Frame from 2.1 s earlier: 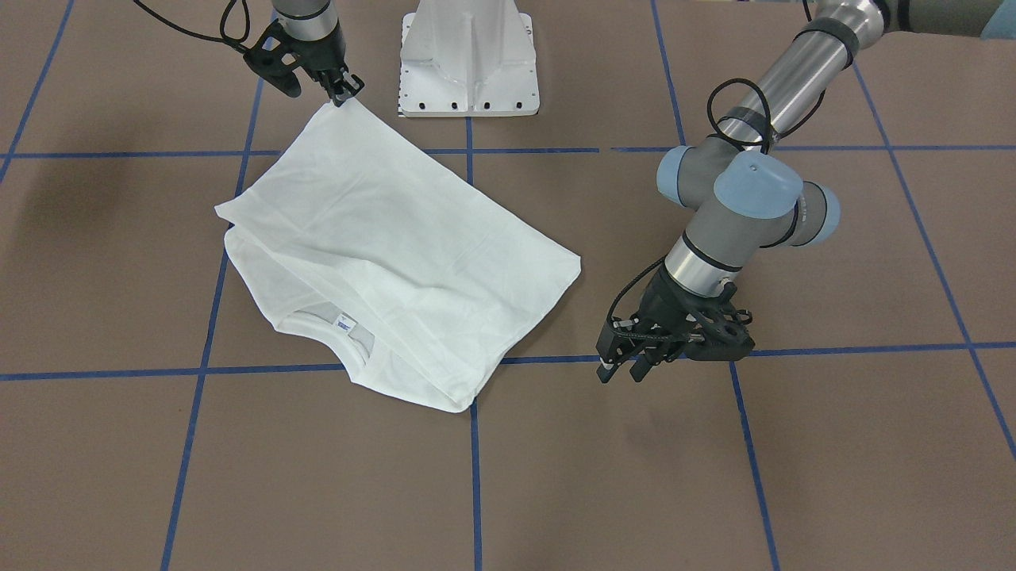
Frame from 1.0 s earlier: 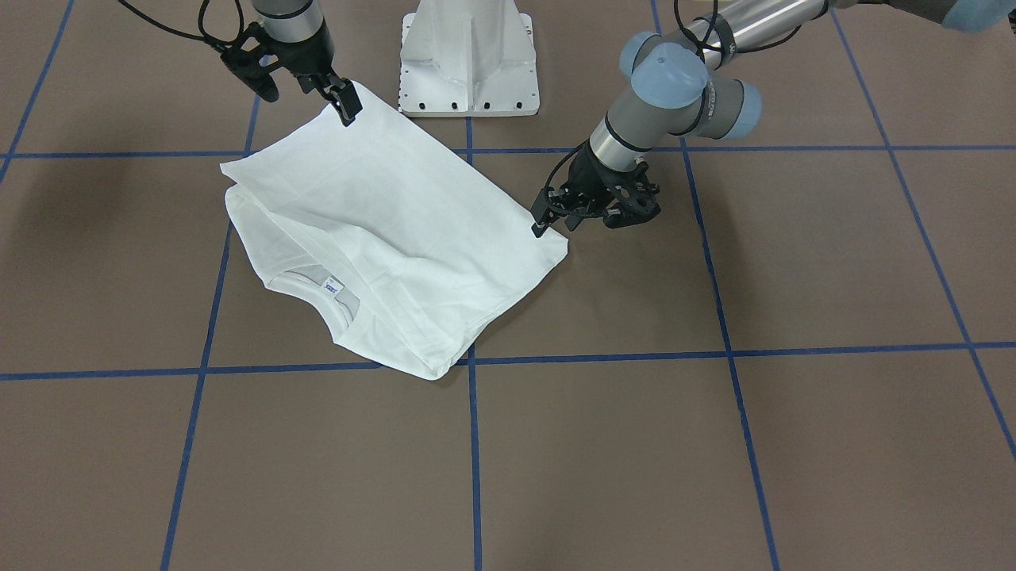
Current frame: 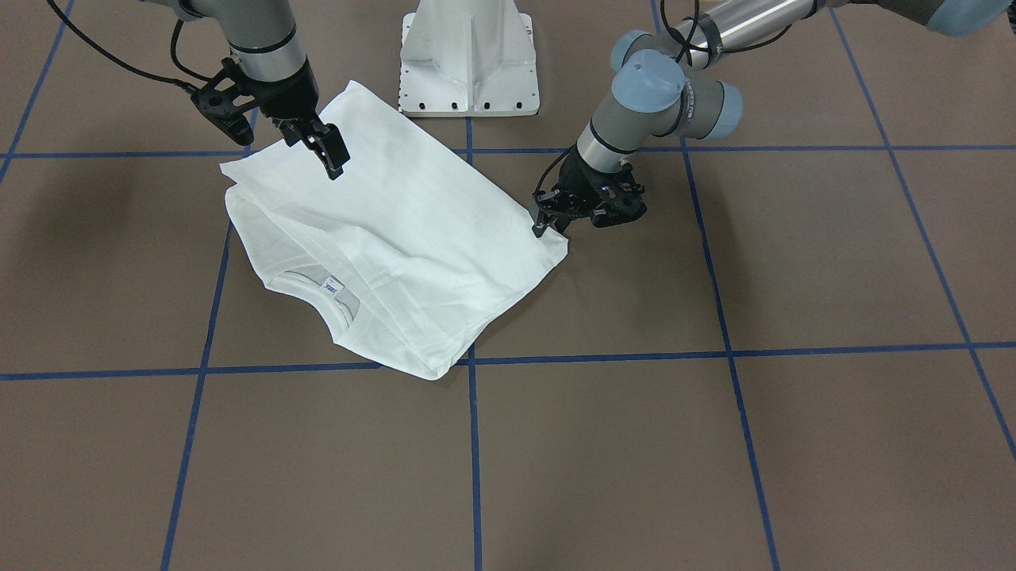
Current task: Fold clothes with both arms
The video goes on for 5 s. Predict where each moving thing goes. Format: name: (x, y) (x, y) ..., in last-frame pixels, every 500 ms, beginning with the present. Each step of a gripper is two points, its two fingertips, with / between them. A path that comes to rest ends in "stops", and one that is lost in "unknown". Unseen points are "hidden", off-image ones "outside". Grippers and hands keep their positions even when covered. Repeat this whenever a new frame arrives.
white T-shirt: (386, 230) (393, 240) (411, 267) (430, 295) (449, 324) (451, 327) (451, 327) (451, 327) (451, 327) (448, 322) (443, 314)
robot's left gripper: (556, 232)/(535, 236) (557, 253)/(555, 254) (575, 339)/(572, 339) (571, 432)/(568, 433) (576, 438)/(546, 442) (579, 435)/(545, 440) (582, 435)/(549, 439) (588, 433)/(556, 438) (596, 431)/(564, 436) (590, 409)/(557, 412) (569, 279)/(542, 281)
robot's right gripper: (336, 177)/(296, 146) (336, 174)/(297, 144) (343, 174)/(304, 144) (358, 178)/(318, 150) (370, 190)/(330, 165) (374, 194)/(335, 170) (375, 196)/(339, 172) (379, 201)/(345, 178) (368, 200)/(360, 195) (370, 180)/(369, 179) (363, 161)/(362, 161)

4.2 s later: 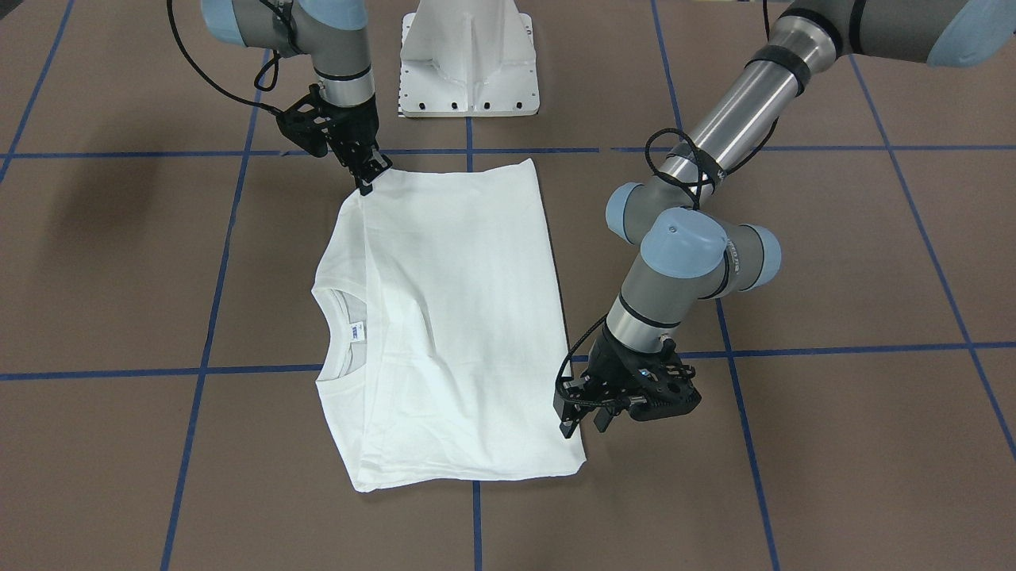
white T-shirt: (451, 327) (446, 318) (440, 310) (435, 301) (435, 301) (435, 301) (435, 298) (436, 295) (437, 296) (438, 297) (437, 308)
robot's left gripper: (596, 429)/(564, 433) (586, 355)/(556, 357) (549, 217)/(523, 218) (528, 155)/(503, 159) (533, 150)/(509, 156) (526, 150)/(514, 153) (518, 147)/(517, 148) (509, 95)/(508, 95) (512, 111)/(511, 111) (524, 225)/(523, 225) (530, 286)/(529, 286)
robot's right gripper: (366, 194)/(365, 193) (370, 167)/(369, 166) (361, 160)/(360, 159) (363, 159)/(362, 158) (365, 158)/(364, 157) (367, 158)/(366, 157) (367, 157)/(366, 156) (368, 135)/(367, 135) (356, 135)/(355, 134) (345, 227)/(344, 226) (347, 290)/(346, 289)

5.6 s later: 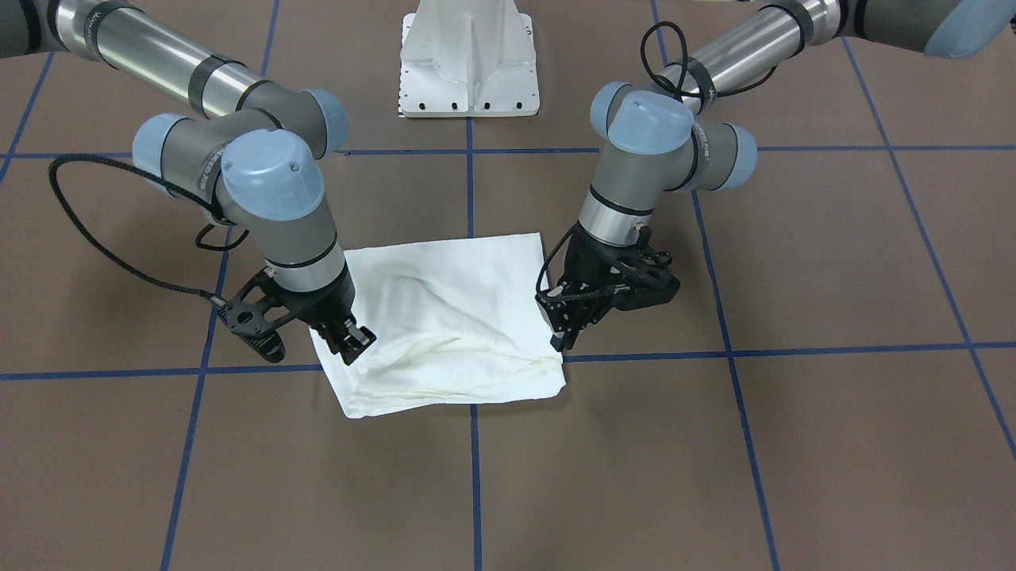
robot's left gripper: (562, 350)/(558, 350) (628, 396)/(590, 403) (713, 401)/(669, 395) (885, 378)/(835, 358) outside/(975, 321) outside outside outside outside outside outside
robot's right gripper: (347, 358)/(341, 353) (286, 428)/(238, 399) (185, 430)/(123, 410) outside outside outside outside outside outside outside outside

